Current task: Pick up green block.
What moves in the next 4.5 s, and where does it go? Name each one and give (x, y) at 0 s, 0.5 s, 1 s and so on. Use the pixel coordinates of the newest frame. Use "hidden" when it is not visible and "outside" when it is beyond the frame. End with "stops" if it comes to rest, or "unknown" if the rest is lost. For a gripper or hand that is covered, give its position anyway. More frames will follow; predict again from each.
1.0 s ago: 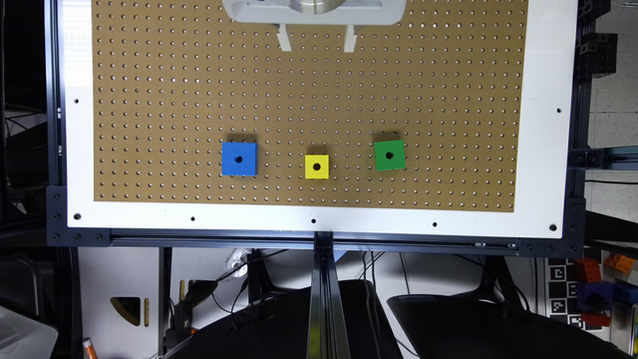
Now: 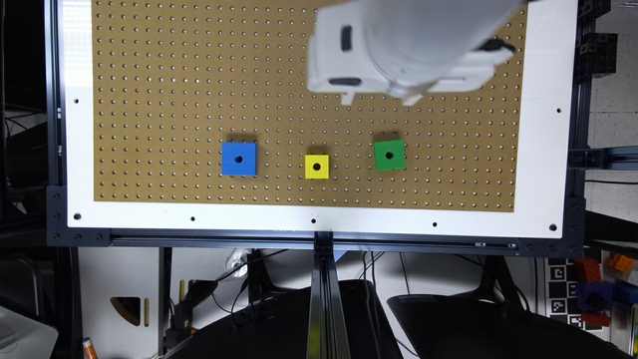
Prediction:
gripper: (377, 97) (402, 119) (410, 136) (397, 144) (393, 146) (394, 148) (391, 156) stops

